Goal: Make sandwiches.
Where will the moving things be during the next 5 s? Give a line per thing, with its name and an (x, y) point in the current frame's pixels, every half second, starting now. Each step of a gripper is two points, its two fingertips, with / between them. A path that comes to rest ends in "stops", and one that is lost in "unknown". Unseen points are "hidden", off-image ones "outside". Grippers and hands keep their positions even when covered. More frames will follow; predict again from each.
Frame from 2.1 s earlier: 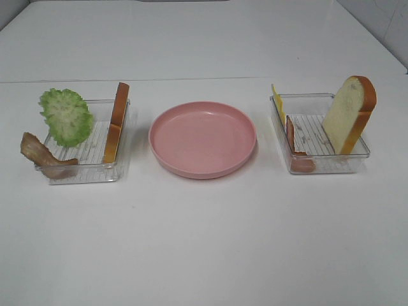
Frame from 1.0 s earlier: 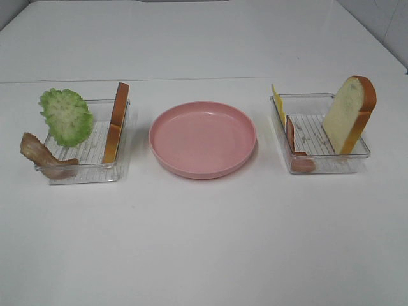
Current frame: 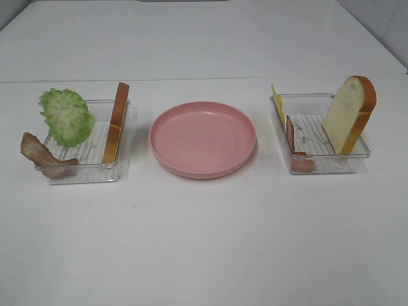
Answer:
bread slice: (117, 123) (117, 123) (117, 123) (117, 123) (117, 123) (117, 123) (116, 123) (112, 120) (118, 91) (145, 71) (185, 102)
left gripper: outside outside outside (5, 78)/(57, 70) (69, 77)/(118, 77) (94, 92)/(139, 97) (95, 108)/(133, 114) (105, 104)/(120, 109) (107, 72)/(123, 77) (130, 54)/(143, 55) (170, 89)/(183, 89)

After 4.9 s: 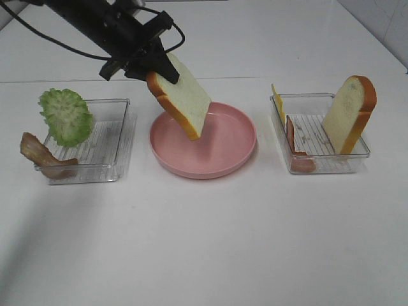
bread slice: (179, 96) (202, 118) (212, 127) (212, 133) (206, 139) (202, 142) stops
left gripper: (163, 83)/(176, 83) (188, 106)/(200, 104) (201, 113)/(217, 109) (190, 107)/(215, 104) (164, 93)/(200, 94) (131, 63)/(174, 64) (77, 51)/(120, 46) (38, 63)/(82, 58) (22, 93)/(66, 90) (38, 112)/(75, 110) (55, 108)/(64, 110)

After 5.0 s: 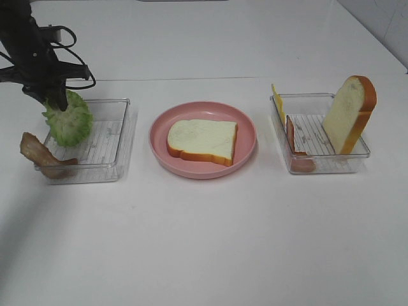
green lettuce leaf: (68, 118) (68, 116) (121, 95) (178, 73) (225, 94) (215, 120) (221, 114) (232, 126) (217, 138) (205, 136) (199, 137)
left gripper: (55, 108)/(64, 110) (58, 107)/(63, 108) (113, 86)/(118, 88) (172, 65)/(177, 66) (221, 86)/(225, 87) (212, 110)/(216, 111) (219, 105)/(223, 106) (227, 115)/(232, 117) (207, 127)/(211, 128) (196, 125)/(201, 127) (165, 109)/(192, 112)

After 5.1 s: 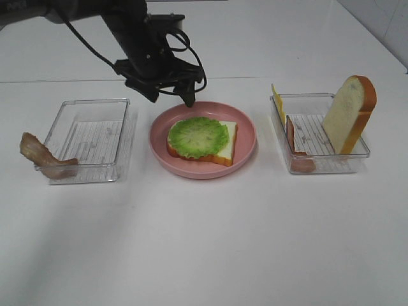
bacon strip: (47, 159) (47, 159) (47, 159) (47, 159) (47, 159) (47, 159) (51, 154) (79, 120) (136, 73) (188, 85) (220, 114)
left gripper: (154, 102)/(190, 106) (92, 75)/(133, 81) (42, 90)/(85, 94) (7, 144)/(48, 148) (5, 145)/(50, 144) (21, 149)/(45, 150) (38, 144)/(43, 146) (69, 106)/(74, 106) (130, 60)/(135, 57) (183, 73)/(187, 70) (217, 105)/(221, 102)

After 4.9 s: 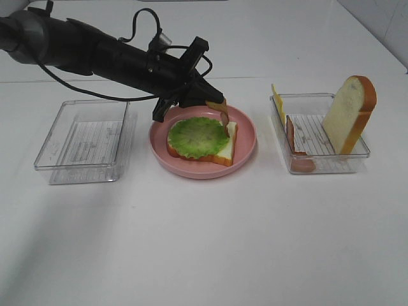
bacon strip: (221, 113) (214, 118) (204, 119) (200, 122) (197, 126) (196, 128) (195, 129) stops
left gripper: (219, 103)/(223, 100) (204, 114)/(208, 111) (190, 117)/(194, 115) (174, 120)/(199, 110) (173, 115)/(201, 102) outside outside outside outside outside outside

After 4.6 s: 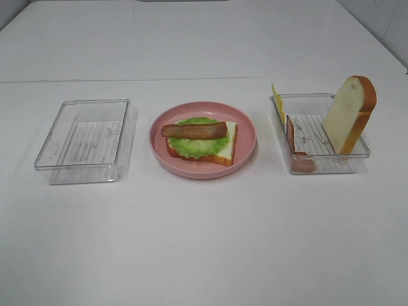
bacon strip: (297, 148) (297, 148) (297, 148) (297, 148) (297, 148) (297, 148) (297, 148) (297, 146) (291, 120) (224, 105) (176, 98)
right gripper: outside outside outside (356, 58)/(400, 68) (308, 85)/(349, 89) (279, 111)/(312, 113) (277, 129)/(302, 130) (288, 132)/(292, 133) (291, 105)/(295, 106) (225, 84)/(229, 88) (180, 75)/(183, 81)

